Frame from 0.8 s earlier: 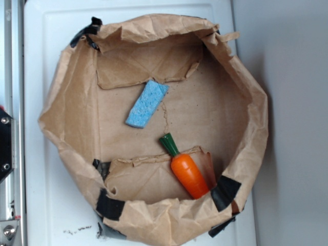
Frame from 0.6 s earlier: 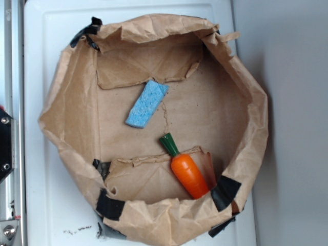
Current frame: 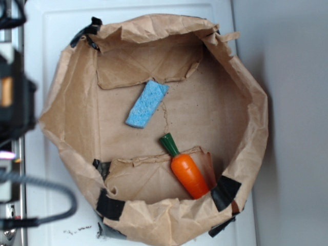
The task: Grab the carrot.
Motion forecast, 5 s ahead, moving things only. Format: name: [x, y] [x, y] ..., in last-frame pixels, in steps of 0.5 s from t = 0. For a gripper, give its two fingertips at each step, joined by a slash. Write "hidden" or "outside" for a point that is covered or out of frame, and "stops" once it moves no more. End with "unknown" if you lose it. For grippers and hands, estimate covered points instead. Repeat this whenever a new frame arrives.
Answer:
orange toy carrot: [186, 170] [186, 170] [186, 170] [186, 170] [186, 170] [186, 170] [186, 170] [185, 172] [180, 179] [175, 181] [174, 182]
black robot gripper: outside [84, 85]/[84, 131] [143, 87]/[143, 131] [144, 87]/[144, 131] [162, 91]/[162, 132] [166, 104]/[163, 140] [168, 136]/[155, 166] [178, 158]/[158, 180] [173, 161]/[154, 183] [168, 164]/[151, 184] [170, 164]/[153, 183]

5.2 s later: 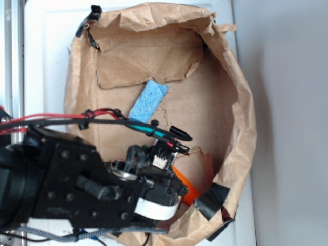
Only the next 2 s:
orange toy carrot: [173, 182] [176, 184] [179, 186] [176, 177] [174, 171]
black robot gripper: [170, 165]/[154, 182] [174, 168]/[158, 184] [178, 171]/[162, 187] [177, 163]/[162, 181] [177, 159]/[162, 177]

